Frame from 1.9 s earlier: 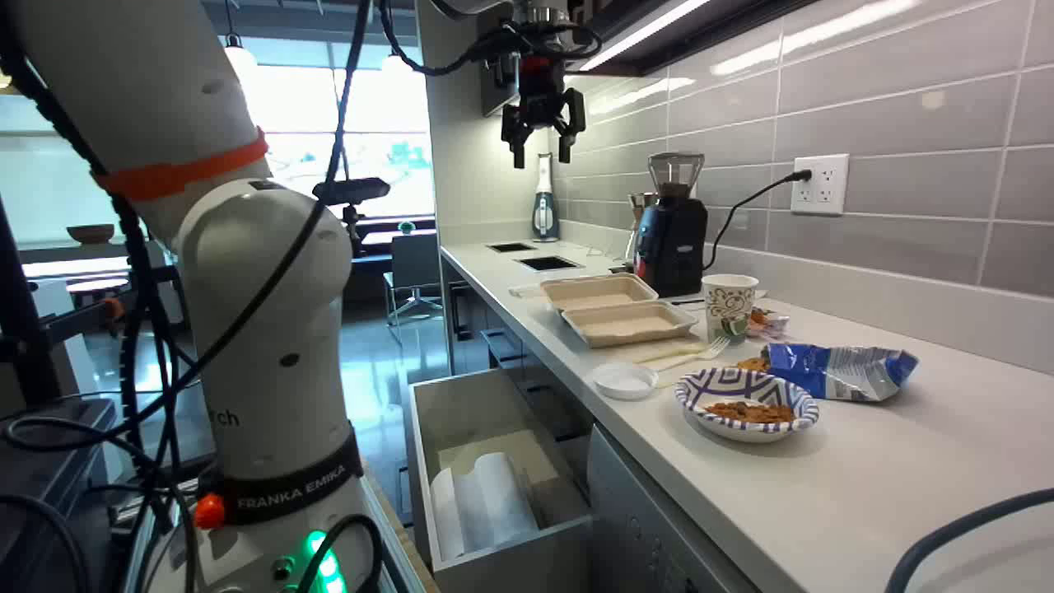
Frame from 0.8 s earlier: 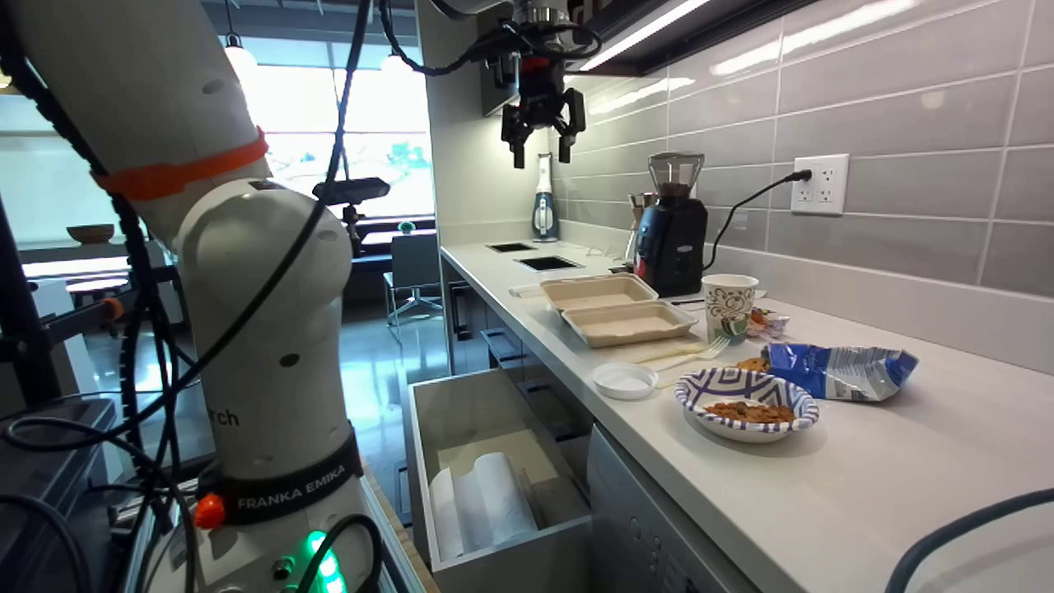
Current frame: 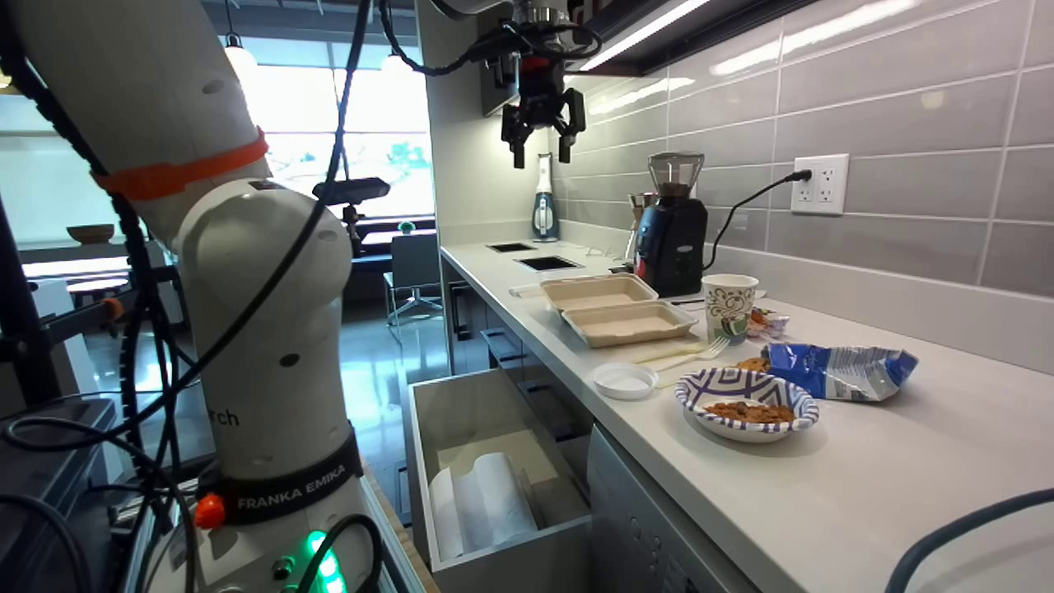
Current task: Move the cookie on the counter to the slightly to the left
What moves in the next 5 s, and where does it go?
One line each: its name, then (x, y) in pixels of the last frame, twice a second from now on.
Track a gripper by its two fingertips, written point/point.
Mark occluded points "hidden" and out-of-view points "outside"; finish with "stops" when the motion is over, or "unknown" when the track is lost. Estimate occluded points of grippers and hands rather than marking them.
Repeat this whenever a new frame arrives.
gripper: (565, 162)/(523, 168) (565, 162)/(523, 168) (577, 165)/(535, 171) (642, 200)/(598, 205) (668, 236)/(624, 237) (676, 241)/(633, 242) (703, 266)/(658, 264) (736, 286)/(683, 279) (739, 312)/(683, 292) (743, 325)/(686, 303) (739, 340)/(684, 319)

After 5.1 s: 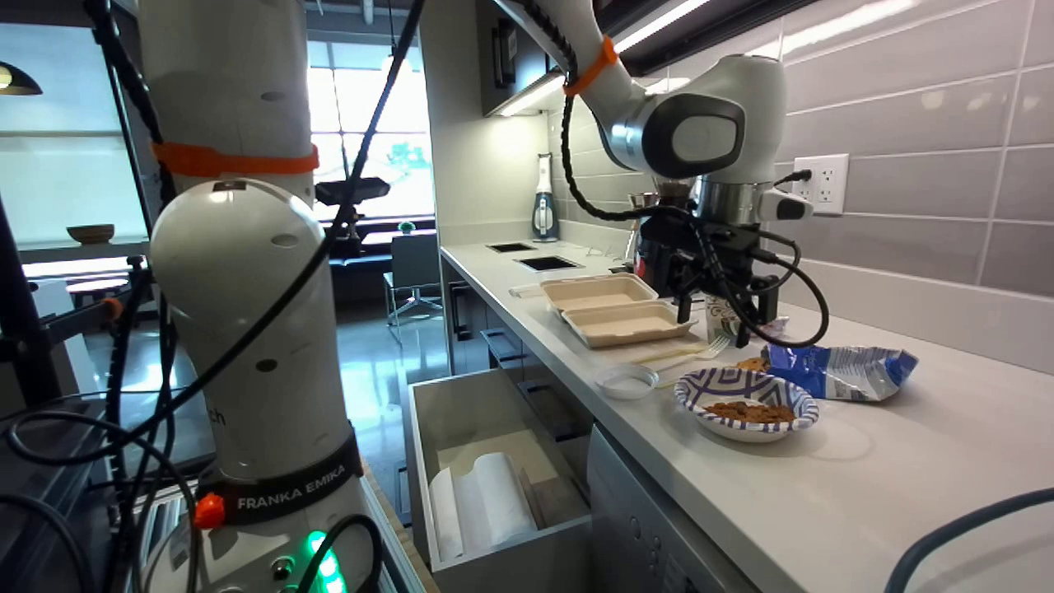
gripper: (739, 346)/(684, 324) (751, 366)/(696, 342) (758, 368)/(704, 345) (761, 371)/(709, 348) (758, 374)/(708, 351) (757, 376)/(711, 354) (758, 378)/(712, 356) (757, 378)/(712, 357) (758, 377)/(719, 358) stops

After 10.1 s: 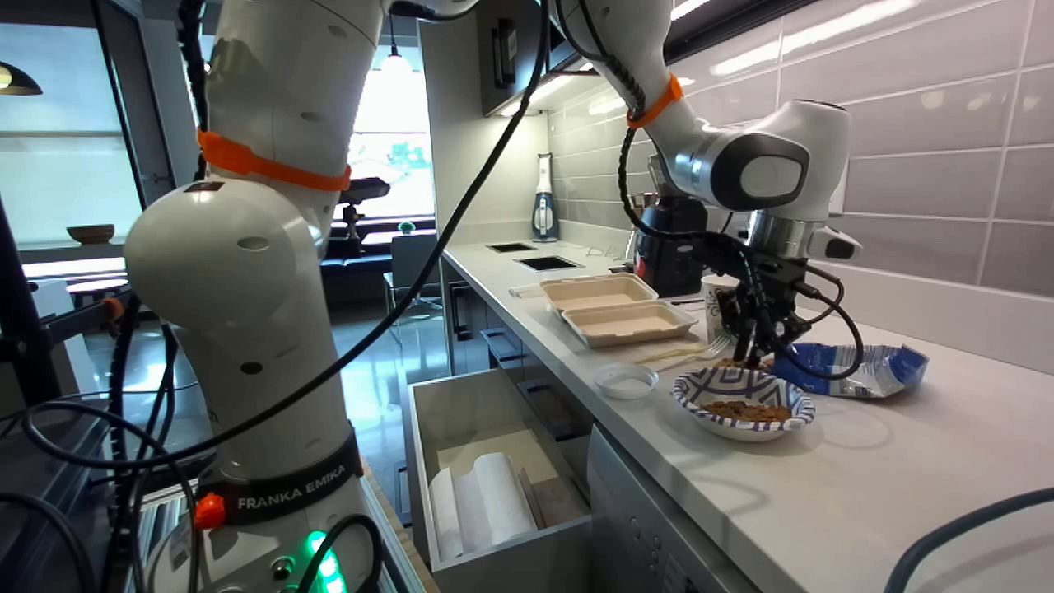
gripper: (751, 368)/(739, 361) (747, 366)/(742, 363) (750, 365)/(739, 359) (753, 371)/(725, 355) stops

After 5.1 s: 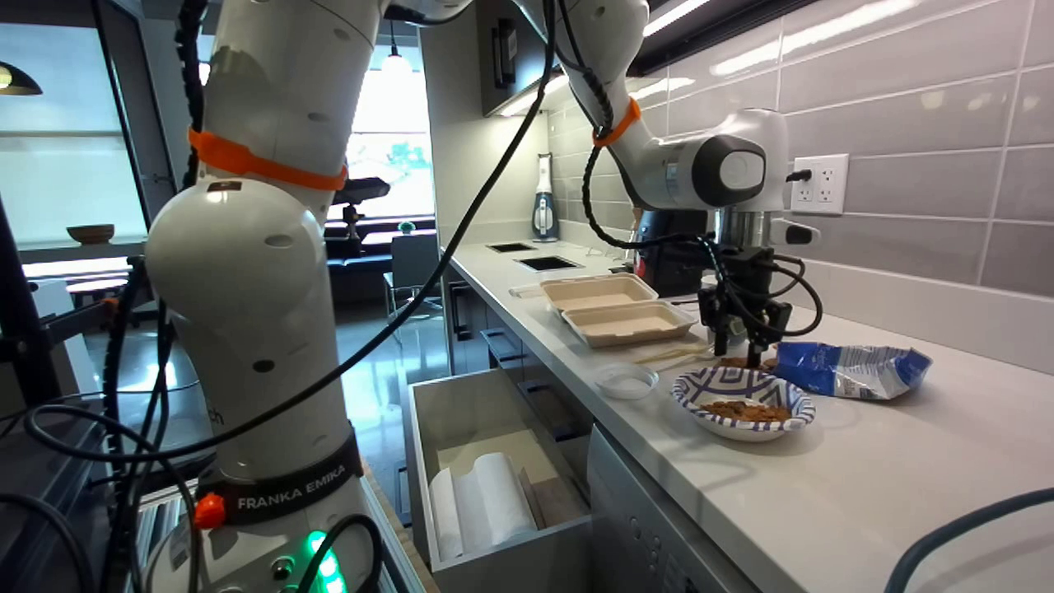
brown cookie: (736, 364) (736, 364) (736, 364) (736, 364) (737, 363) (739, 361) (739, 358) (732, 356) (723, 352) (716, 345) (709, 339)
gripper: (752, 366)/(721, 355) (755, 370)/(724, 359) (754, 368)/(729, 360) (754, 368)/(731, 360) (755, 368)/(732, 360) (758, 364)/(735, 357) (759, 357)/(737, 351) (751, 355)/(729, 349) (743, 353)/(722, 347) (736, 344)/(716, 339) (729, 336)/(709, 332)

